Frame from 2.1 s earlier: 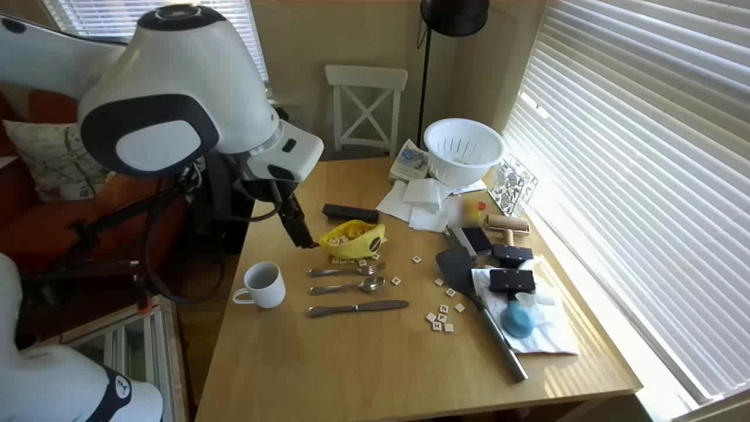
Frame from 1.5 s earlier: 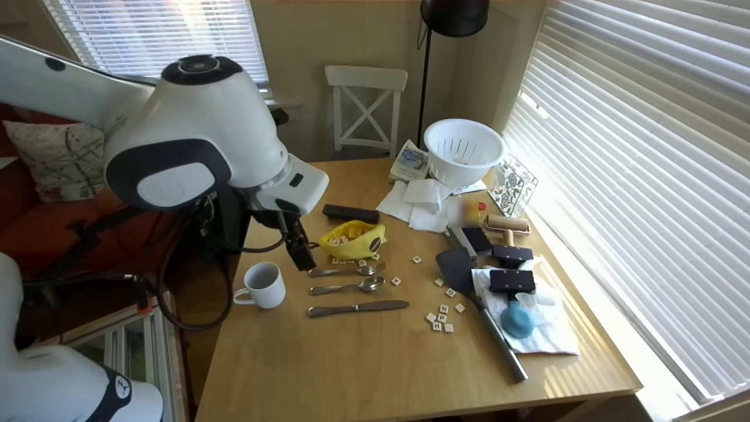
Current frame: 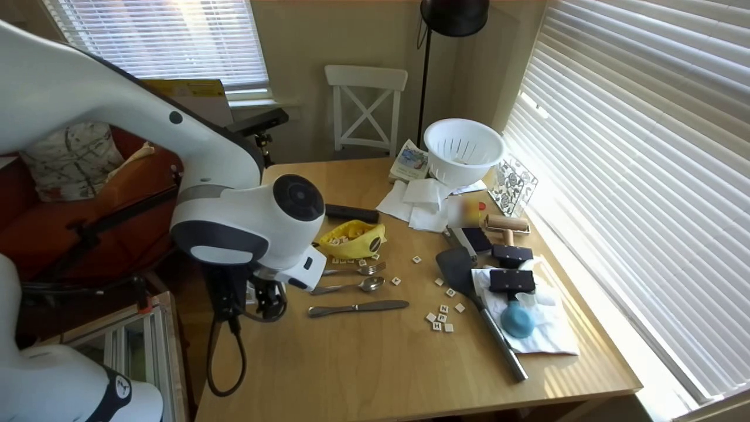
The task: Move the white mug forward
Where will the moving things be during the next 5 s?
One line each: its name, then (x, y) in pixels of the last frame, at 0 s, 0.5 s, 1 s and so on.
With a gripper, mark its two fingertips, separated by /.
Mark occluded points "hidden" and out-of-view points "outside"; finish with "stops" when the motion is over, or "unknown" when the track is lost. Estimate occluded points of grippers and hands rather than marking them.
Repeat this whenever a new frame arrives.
white mug: (262, 286) (262, 286) (262, 286) (262, 286) (262, 286) (262, 286) (264, 286) (266, 282) (263, 248) (260, 207) (266, 204)
gripper: (261, 311)/(249, 273) (264, 309)/(250, 272) (278, 306)/(262, 273) (287, 309)/(269, 279) (285, 309)/(272, 287) (286, 303)/(276, 288) (286, 296)/(283, 291) (287, 294)/(284, 291) (271, 264)/(269, 262) (264, 216)/(263, 213) (267, 213)/(266, 210)

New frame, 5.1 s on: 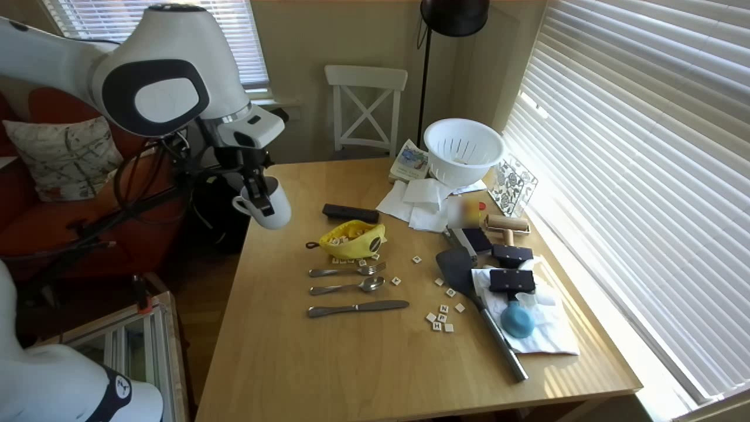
white mug: (267, 204) (320, 178) (373, 152) (395, 158) (403, 172) (409, 183) (421, 207) (420, 222) (411, 229) stops
gripper: (271, 213)/(270, 210) (327, 173)/(326, 170) (377, 156)/(377, 153) (398, 166)/(398, 163) (404, 183)/(404, 180) (413, 195)/(412, 192) (423, 219)/(423, 216) (422, 235)/(422, 233) (416, 241)/(415, 239) stops

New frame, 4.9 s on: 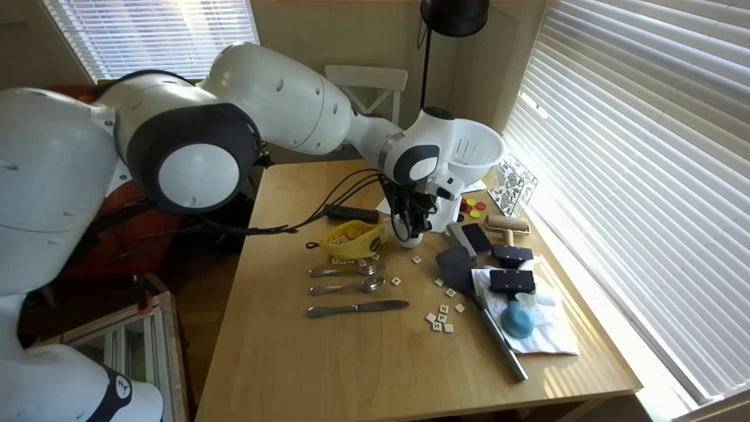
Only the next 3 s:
gripper: (415, 238)/(414, 235) (415, 238)/(414, 236) (417, 239)/(413, 232) (419, 235)/(410, 217) (421, 198)/(418, 173) (424, 205)/(424, 179) (366, 259)/(372, 232)

